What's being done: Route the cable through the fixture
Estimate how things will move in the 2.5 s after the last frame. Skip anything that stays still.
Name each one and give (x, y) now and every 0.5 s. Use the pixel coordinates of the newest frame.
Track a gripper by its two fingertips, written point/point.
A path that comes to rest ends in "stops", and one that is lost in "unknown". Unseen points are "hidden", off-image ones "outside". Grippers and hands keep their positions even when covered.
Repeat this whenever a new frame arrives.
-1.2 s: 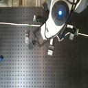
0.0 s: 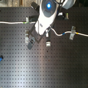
white cable with colored markers: (44, 24) (44, 24) (44, 24) (44, 23) (44, 23) (43, 23)
robot's right gripper: (47, 23)/(47, 23) (46, 22)/(46, 21) (46, 23)/(47, 22) (47, 22)/(48, 22) (46, 21)/(46, 21) (45, 21)/(46, 20)

